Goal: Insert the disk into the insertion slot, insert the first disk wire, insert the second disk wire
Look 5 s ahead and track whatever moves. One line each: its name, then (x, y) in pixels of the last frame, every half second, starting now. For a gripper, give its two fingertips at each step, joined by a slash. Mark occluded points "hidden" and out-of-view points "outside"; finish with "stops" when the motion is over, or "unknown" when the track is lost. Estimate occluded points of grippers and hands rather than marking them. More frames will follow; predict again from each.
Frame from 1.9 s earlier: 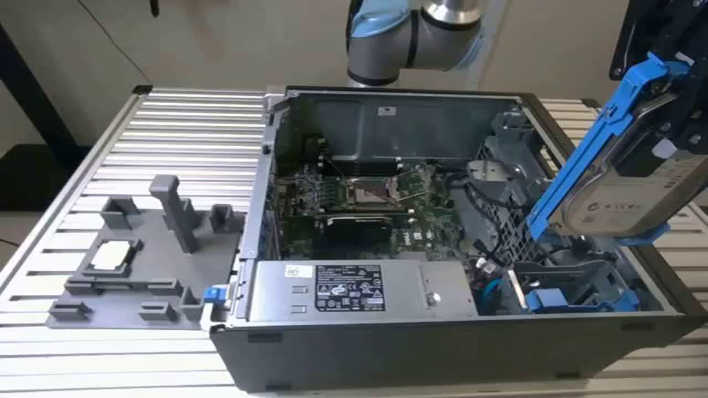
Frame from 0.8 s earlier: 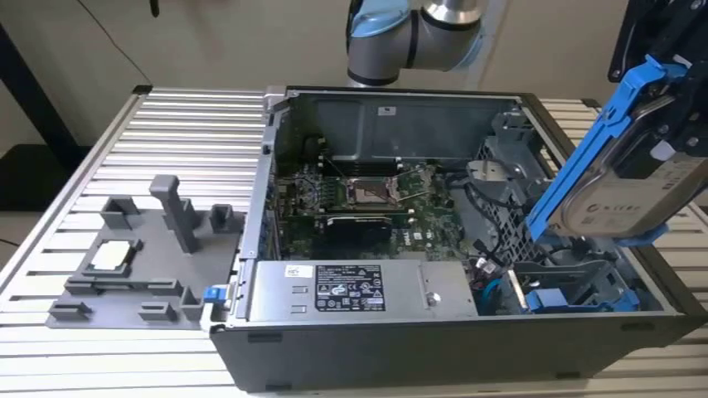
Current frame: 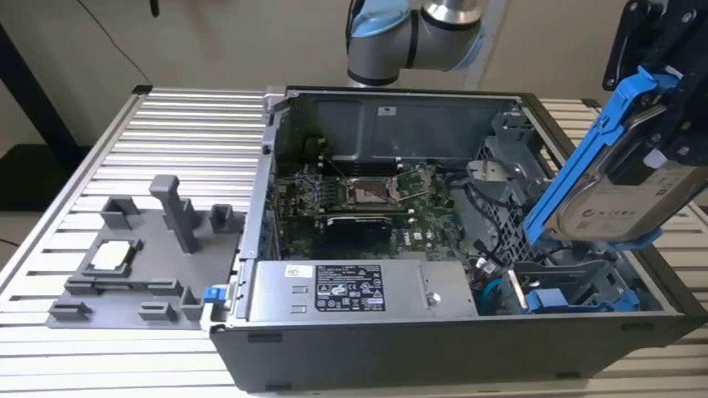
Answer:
hard disk in blue caddy: (621, 169) (618, 174) (614, 179) (611, 184) (608, 189) (605, 193) (602, 198) (599, 203) (597, 207) (594, 212) (592, 216)
gripper: (604, 161)/(622, 181) (601, 164)/(618, 185) (598, 167)/(615, 188) (595, 172)/(611, 193) (594, 177)/(610, 198) (592, 183)/(607, 204) (593, 188)/(608, 209) (592, 194)/(608, 215) (590, 201)/(605, 221) (588, 205)/(603, 225) (587, 208)/(601, 229)

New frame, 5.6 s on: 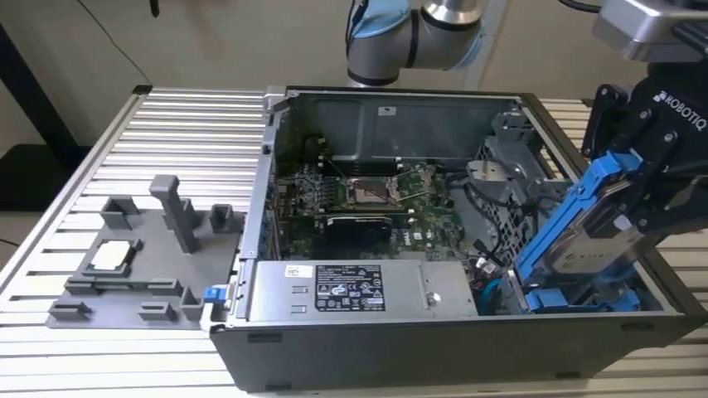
hard disk in blue caddy: (589, 221) (587, 225) (585, 229) (583, 233) (581, 238) (579, 244) (577, 249) (575, 254) (574, 257) (572, 260) (570, 269)
gripper: (585, 213)/(599, 233) (586, 216)/(600, 236) (586, 219)/(600, 240) (582, 224)/(596, 244) (577, 230)/(590, 250) (573, 235)/(585, 256) (568, 241)/(580, 261) (564, 247)/(576, 267) stops

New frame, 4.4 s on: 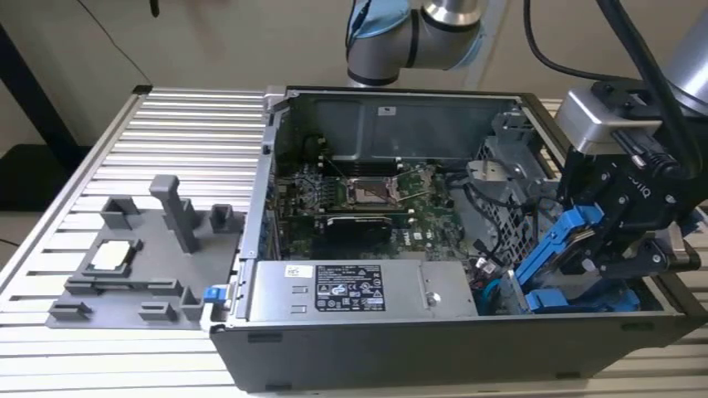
hard disk in blue caddy: (573, 258) (570, 267) (568, 290) stops
gripper: (562, 249)/(574, 269) (562, 249)/(574, 269) (559, 242)/(579, 276) (558, 237)/(583, 279) (562, 233)/(589, 275) (567, 228)/(595, 271) (568, 225)/(595, 267) (568, 211)/(592, 253) (573, 201)/(596, 243) (575, 200)/(599, 243) (580, 200)/(606, 242)

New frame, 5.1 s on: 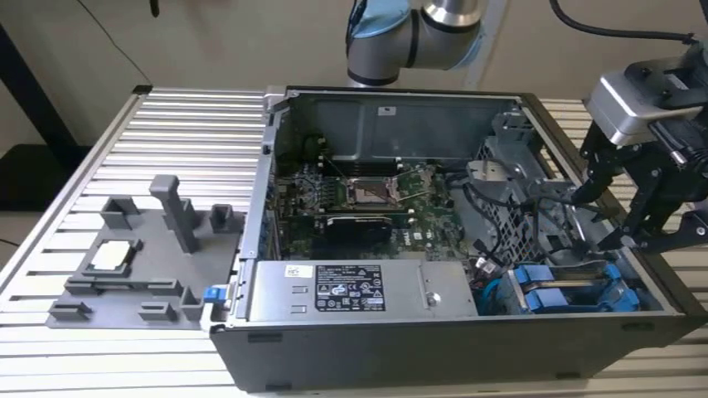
gripper: (582, 200)/(608, 242) (592, 200)/(619, 242) (600, 200)/(627, 242) (601, 200)/(628, 242) (600, 200)/(628, 241) (601, 202)/(626, 240) (606, 213)/(617, 230) stops

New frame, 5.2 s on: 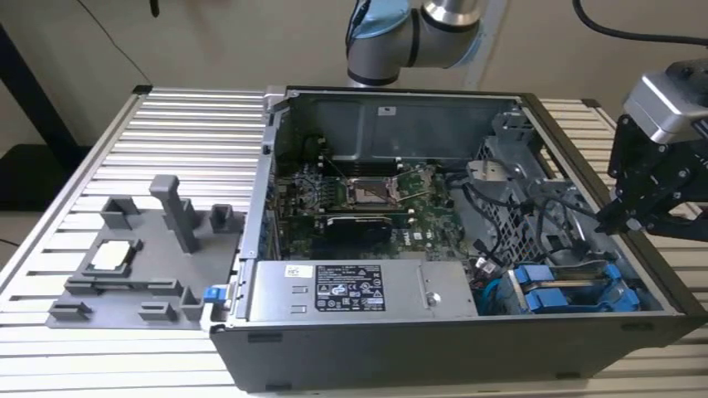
black disk cable: (576, 208) (574, 211) (572, 213) (570, 216) (568, 218) (566, 221) (564, 223) (562, 224) stops
gripper: (608, 219)/(614, 227) (605, 222)/(611, 230) (604, 226)/(609, 234) (602, 228)/(607, 235) (602, 229)/(607, 237) (594, 235)/(600, 243) (593, 240)/(598, 248) (592, 245)/(598, 253) (592, 250)/(597, 257) stops

